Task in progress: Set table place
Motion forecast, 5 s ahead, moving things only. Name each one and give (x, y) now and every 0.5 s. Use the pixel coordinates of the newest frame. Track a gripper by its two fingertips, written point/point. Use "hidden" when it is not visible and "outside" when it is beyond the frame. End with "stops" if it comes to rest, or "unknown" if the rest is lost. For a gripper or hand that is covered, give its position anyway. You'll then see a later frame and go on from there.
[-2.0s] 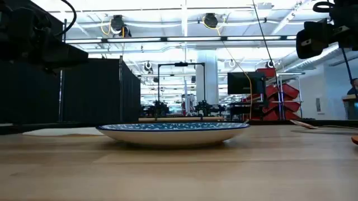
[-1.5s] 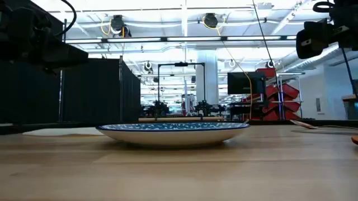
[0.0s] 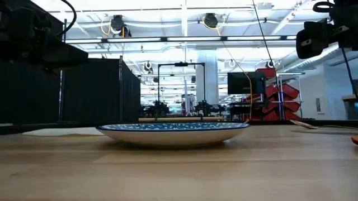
left gripper: (87, 55)/(85, 60) (88, 52)/(86, 59) (75, 0)/(72, 3) outside outside (114, 63)/(108, 64) (100, 91)/(92, 89) (111, 98)/(103, 97) (119, 107)/(109, 105) (108, 118)/(96, 116) (92, 121)/(81, 119)
right gripper: (305, 23)/(299, 37) (304, 11)/(299, 27) (308, 0)/(304, 3) (287, 0)/(281, 2) (249, 15)/(249, 22) (213, 30)/(217, 40) (188, 39)/(194, 49) (190, 43)/(196, 52) (193, 46)/(198, 54) (195, 41)/(200, 49) (195, 40)/(200, 49)

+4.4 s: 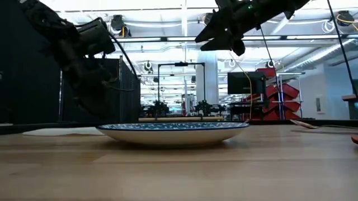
blue patterned plate: (173, 135) (173, 135) (173, 135) (173, 135) (173, 135) (173, 135) (177, 135) (186, 135) (201, 135) (217, 135) (243, 134)
round white woven placemat: (74, 132) (74, 132) (74, 132) (71, 131) (69, 131) (60, 131) (45, 128) (37, 126) (40, 125) (47, 123) (69, 120)
left gripper: (111, 118)/(99, 116) (96, 121)/(84, 118) (74, 124)/(68, 122) (78, 128)/(76, 126) (83, 132)/(84, 130) (78, 135)/(82, 134) (52, 134)/(56, 132) (43, 133)/(48, 131) (60, 133)/(64, 131) (86, 132)/(90, 129) (123, 123)/(127, 121)
right gripper: (195, 41)/(200, 49) (195, 40)/(200, 49) (195, 41)/(200, 49) (195, 40)/(200, 49) (194, 39)/(199, 49) (194, 39)/(199, 49) (194, 36)/(198, 47) (195, 33)/(199, 45) (198, 32)/(202, 44) stops

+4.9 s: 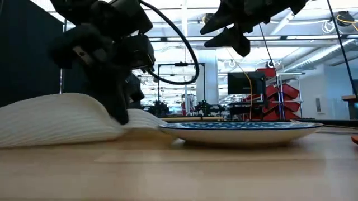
blue patterned plate: (242, 134) (250, 134) (255, 134) (259, 134) stops
round white woven placemat: (70, 121) (64, 116) (61, 113) (62, 119) (70, 142) (70, 142) (70, 142) (70, 142) (72, 143) (76, 145) (76, 145)
left gripper: (123, 124)/(127, 122) (125, 120)/(129, 117) (108, 109)/(112, 106) (98, 96)/(103, 95) (98, 83)/(103, 83) (73, 73)/(78, 71) (62, 80)/(67, 77) (61, 115)/(65, 113) (70, 133)/(75, 131) (95, 131)/(100, 129) (146, 107)/(146, 105)
right gripper: (200, 32)/(204, 45) (202, 32)/(205, 46) (202, 33)/(205, 46) (201, 34)/(205, 46) (202, 34)/(205, 47) (202, 35)/(205, 47) (202, 36)/(205, 48) (202, 36)/(206, 48) (202, 36)/(206, 48) (203, 33)/(207, 45) (215, 22)/(219, 34)

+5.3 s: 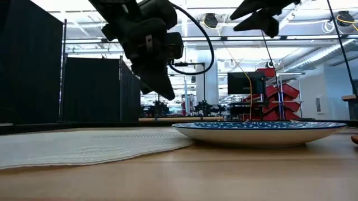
blue patterned plate: (259, 134) (259, 134) (259, 134) (259, 134) (260, 134) (263, 131) (219, 120) (141, 104) (111, 89) (77, 108) (55, 122)
round white woven placemat: (76, 145) (76, 145) (76, 145) (76, 145) (76, 145) (75, 145) (72, 144) (67, 144) stops
left gripper: (172, 99)/(167, 98) (199, 105)/(193, 107) (204, 104)/(198, 115) (208, 108)/(196, 118) (209, 118)/(194, 124) (209, 123)/(195, 127) (187, 108)/(177, 111) (150, 81)/(146, 84) (124, 69)/(122, 72) (91, 86)/(91, 88) (65, 104)/(67, 108)
right gripper: (230, 18)/(233, 30) (236, 15)/(240, 26) (249, 5)/(252, 16) (251, 2)/(254, 14) (251, 2)/(254, 14) (251, 2)/(254, 14) (252, 3)/(254, 15) (252, 4)/(255, 16) (253, 6)/(256, 18) (255, 10)/(258, 21) (256, 13)/(259, 24)

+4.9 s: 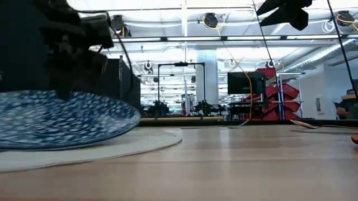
blue patterned plate: (54, 120) (59, 130) (60, 133) (60, 133) (60, 133) (60, 133) (60, 133) (62, 133) (97, 133) (133, 134) (152, 136)
round white woven placemat: (64, 146) (69, 144) (69, 143) (69, 143) (69, 143) (69, 143) (69, 143) (71, 143) (98, 144) (133, 148) (158, 156)
left gripper: (64, 99)/(65, 103) (71, 123)/(73, 127) (70, 119)/(73, 125) (105, 55)/(103, 65) (114, 8)/(116, 18) (111, 0)/(116, 8) (110, 1)/(116, 10) (110, 7)/(116, 18) (111, 10)/(116, 21) (111, 9)/(116, 20) (111, 6)/(116, 17)
right gripper: (256, 13)/(260, 25) (255, 11)/(258, 22) (253, 9)/(257, 21) (248, 27)/(253, 36) (205, 50)/(210, 61) (177, 87)/(180, 92) (169, 108)/(172, 110) (168, 128)/(171, 130) (201, 135)/(204, 135) (251, 141)/(256, 141) (292, 150)/(300, 151)

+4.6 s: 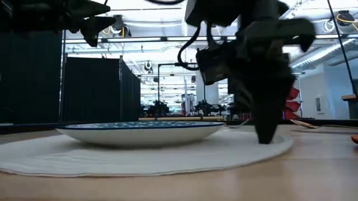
blue patterned plate: (140, 135) (155, 136) (167, 138) stops
round white woven placemat: (140, 149) (162, 157) (180, 164) stops
right gripper: (261, 143)/(267, 143) (299, 152)/(309, 153) (325, 151)/(337, 152) (303, 109)/(311, 110) (280, 67)/(284, 69) (260, 31)/(262, 34) (257, 24)/(259, 27) (253, 16)/(255, 19) (252, 13)/(253, 16) stops

